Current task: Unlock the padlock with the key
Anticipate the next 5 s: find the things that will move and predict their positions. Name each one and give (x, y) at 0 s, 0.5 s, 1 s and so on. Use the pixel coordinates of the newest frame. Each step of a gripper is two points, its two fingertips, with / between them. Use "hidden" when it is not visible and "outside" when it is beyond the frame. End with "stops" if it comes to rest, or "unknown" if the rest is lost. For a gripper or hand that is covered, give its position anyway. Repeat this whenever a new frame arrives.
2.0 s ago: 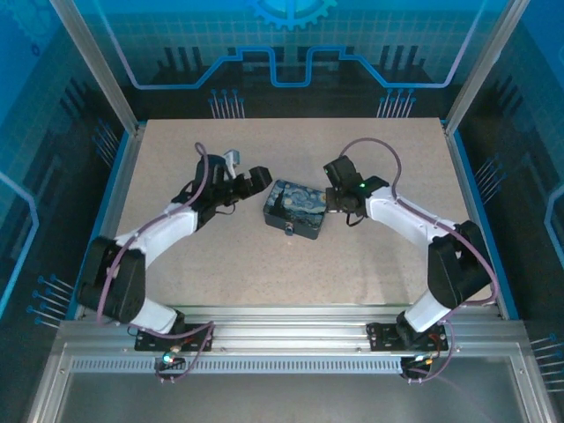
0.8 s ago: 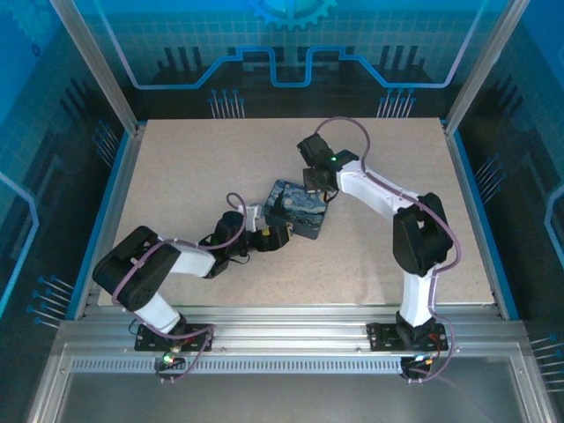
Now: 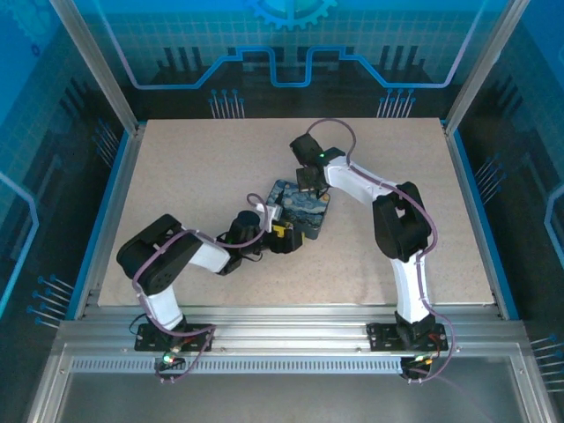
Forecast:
robot's left gripper: (286, 230)/(303, 235) (291, 231)/(306, 236) (294, 232)/(305, 237) (296, 234)/(306, 238) (300, 235)/(310, 238) (299, 234)/(309, 238) (299, 234)/(309, 237) (301, 231)/(311, 234) (294, 231)/(301, 232) stops
robot's right gripper: (313, 184)/(313, 184) (309, 182)/(309, 182) (308, 181)/(308, 181) (306, 182)/(307, 182) (306, 182)/(307, 182) (329, 179)/(329, 179) (340, 205)/(340, 205) (332, 200)/(333, 200) (329, 202)/(329, 202) (327, 202)/(327, 202) (323, 198)/(324, 198)

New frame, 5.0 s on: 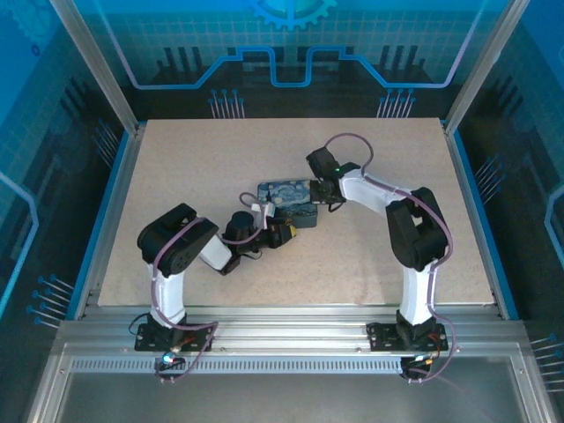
Starry Night tin box: (287, 204) (288, 201) (289, 199) (289, 199) (291, 197) stops
robot's left gripper: (293, 231)/(294, 231) (292, 226)/(293, 225) (292, 223)/(294, 223) (293, 223)/(294, 223) (296, 220)/(297, 219) (297, 218)/(298, 217) (299, 216)/(300, 215) stops
robot's right gripper: (323, 197)/(323, 197) (326, 199)/(327, 199) (338, 207)/(338, 207) (334, 212)/(335, 212) (329, 224)/(329, 224) (316, 229)/(316, 229) (308, 232)/(308, 232) (304, 228)/(304, 228) stops

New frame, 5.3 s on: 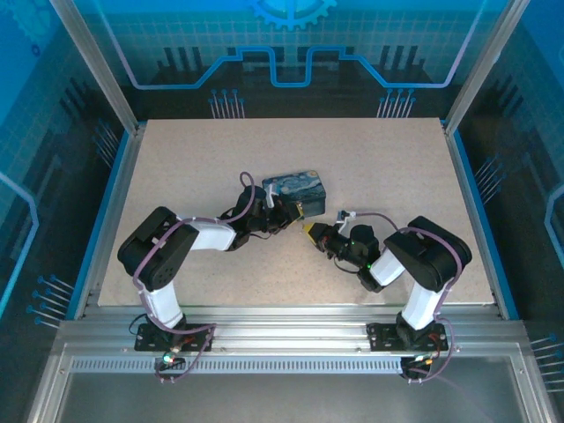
robot's right gripper: (306, 228)/(306, 228) (305, 226)/(305, 226) (304, 223)/(304, 223) (301, 226)/(301, 226) (299, 222)/(299, 222) (303, 219)/(303, 219) (299, 217)/(299, 217) (298, 213)/(298, 214) (298, 214)/(298, 214) (306, 219)/(308, 225) (316, 225)/(322, 228)

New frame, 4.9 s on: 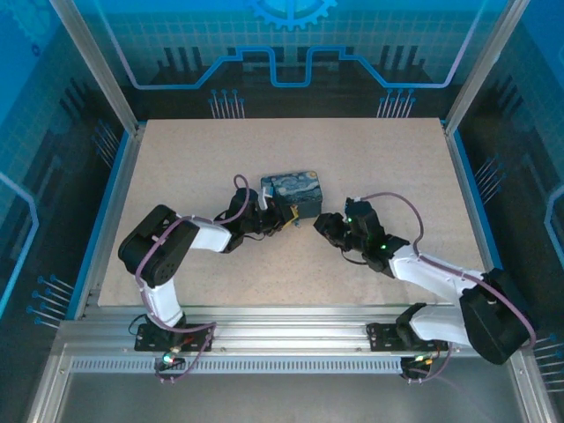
robot's left gripper: (295, 216)/(296, 215) (294, 219)/(295, 218) (294, 220)/(295, 219) (292, 221)/(293, 220) (292, 219)/(294, 218) (293, 219)/(294, 218) (293, 218)/(294, 217) (292, 217)/(294, 216) (289, 223)/(294, 218) (276, 228)/(282, 220) (263, 216)/(272, 208)
robot's right gripper: (315, 222)/(320, 226) (302, 229)/(314, 229) (294, 225)/(307, 222) (291, 228)/(304, 225) (291, 231)/(304, 227) (292, 233)/(304, 229) (290, 230)/(300, 227) (294, 228)/(295, 227) (294, 232)/(294, 232) (296, 240)/(296, 240) (294, 239)/(295, 239)

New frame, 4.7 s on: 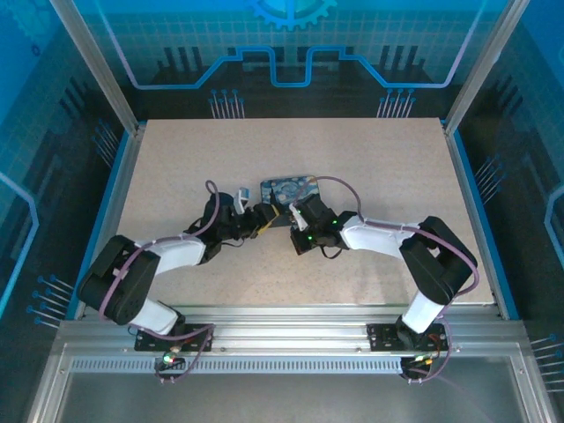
robot's left gripper: (270, 221)/(277, 213) (260, 213)/(270, 205) (256, 209)/(266, 200) (258, 205)/(268, 198) (259, 206)/(269, 199) (260, 206)/(269, 199) (260, 205)/(270, 198) (261, 205)/(271, 197) (254, 202)/(264, 194) (246, 215)/(260, 205) (240, 229)/(259, 216)
robot's right gripper: (296, 241)/(296, 241) (294, 238)/(294, 238) (295, 243)/(295, 243) (296, 243)/(296, 242) (296, 238)/(296, 238) (300, 236)/(300, 235) (300, 229)/(300, 229) (297, 228)/(297, 227) (293, 227)/(293, 226) (302, 226)/(302, 225) (323, 213)/(323, 212)

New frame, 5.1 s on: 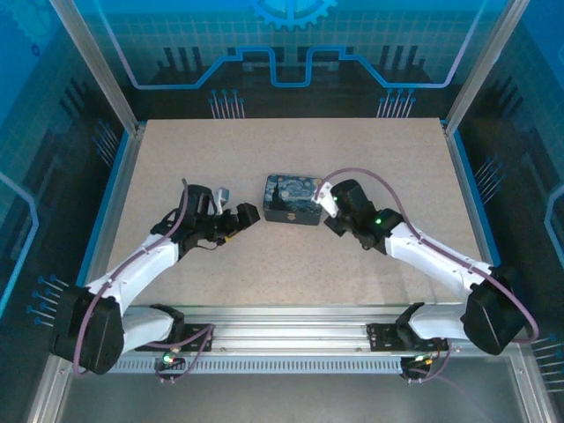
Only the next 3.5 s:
robot's left gripper: (239, 230)/(259, 217) (239, 232)/(259, 219) (239, 232)/(258, 218) (237, 229)/(257, 215) (210, 189)/(239, 184) (177, 204)/(206, 199) (182, 202)/(211, 200) (182, 198)/(212, 196)
robot's right gripper: (334, 208)/(334, 207) (373, 210)/(374, 209) (368, 212)/(369, 212) (364, 209)/(375, 206) (360, 202)/(393, 199) (374, 204)/(406, 204) (374, 197)/(405, 197) (368, 197)/(399, 195)

